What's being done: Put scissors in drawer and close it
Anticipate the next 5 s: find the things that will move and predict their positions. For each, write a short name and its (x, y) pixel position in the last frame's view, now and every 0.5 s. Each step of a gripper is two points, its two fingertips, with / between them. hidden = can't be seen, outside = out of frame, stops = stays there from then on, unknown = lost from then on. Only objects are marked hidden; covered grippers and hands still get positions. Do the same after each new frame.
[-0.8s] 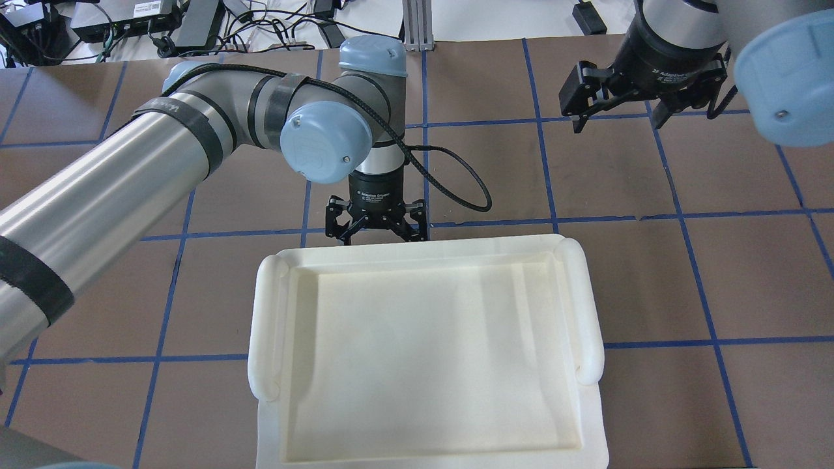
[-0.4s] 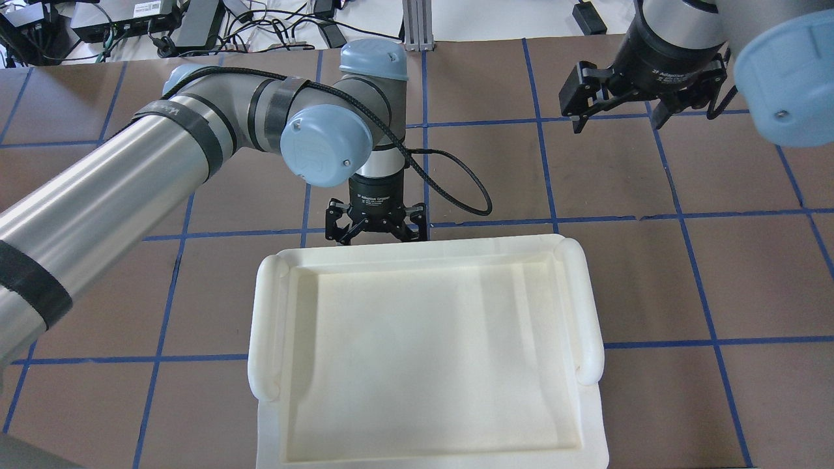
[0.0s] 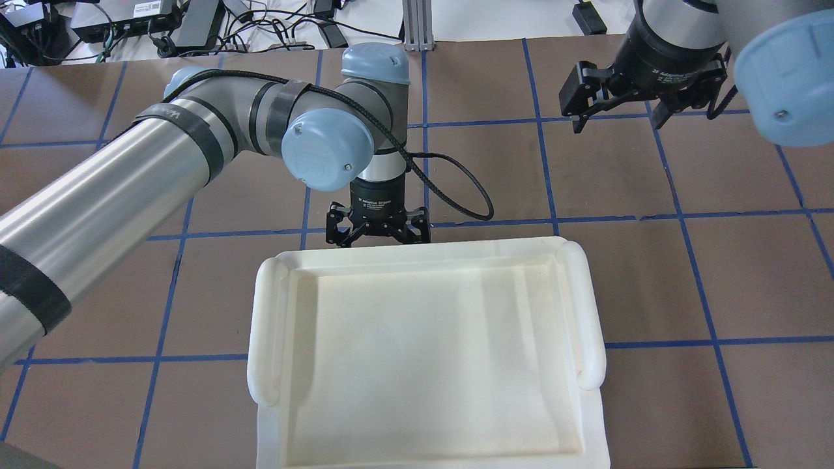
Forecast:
robot's left gripper: (352, 261)/(406, 263) (351, 249)/(405, 251) (300, 180)/(358, 184) (230, 140)/(292, 131) (180, 121)/(248, 107) (161, 131)/(234, 121) (155, 147)/(229, 145) (161, 146)/(233, 144) stops

